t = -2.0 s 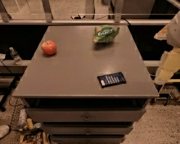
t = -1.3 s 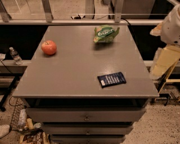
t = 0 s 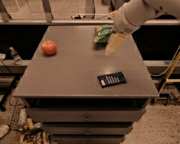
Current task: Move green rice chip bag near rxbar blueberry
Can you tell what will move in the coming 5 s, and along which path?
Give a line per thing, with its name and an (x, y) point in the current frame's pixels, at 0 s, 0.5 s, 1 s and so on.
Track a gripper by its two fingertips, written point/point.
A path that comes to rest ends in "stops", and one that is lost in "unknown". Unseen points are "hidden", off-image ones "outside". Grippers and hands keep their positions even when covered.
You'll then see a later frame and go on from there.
robot gripper with yellow fingers: (108, 16)/(107, 54) (108, 14)/(107, 53) (111, 13)/(108, 51) (112, 18)/(109, 53) (114, 21)/(111, 53) (116, 23)/(112, 54) (115, 22)/(110, 52) (113, 20)/(108, 50) (111, 19)/(107, 49) (110, 19)/(105, 49) (108, 20)/(104, 49)

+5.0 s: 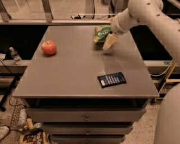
green rice chip bag: (105, 34) (105, 34) (105, 34) (106, 33) (109, 31) (111, 34) (111, 39) (113, 43) (113, 49) (113, 54) (112, 54)
robot gripper with yellow fingers: (108, 20)/(104, 49) (107, 25)/(104, 44) (106, 29)/(105, 40) (106, 29)/(106, 35) (109, 23)/(107, 28) (112, 25)/(110, 31) (114, 28)/(112, 35) (114, 33)/(114, 40) (114, 40)/(115, 46) (113, 46)/(115, 51) (112, 46)/(114, 51)

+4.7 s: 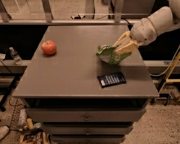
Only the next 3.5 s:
green rice chip bag: (113, 54) (112, 53) (110, 54) (108, 56) stops
robot gripper with yellow fingers: (113, 47)/(114, 52) (112, 46)/(113, 51) (110, 42)/(114, 54) (109, 36)/(117, 60) (109, 33)/(121, 64) (115, 34)/(124, 65) (131, 35)/(135, 69) (144, 35)/(145, 73)

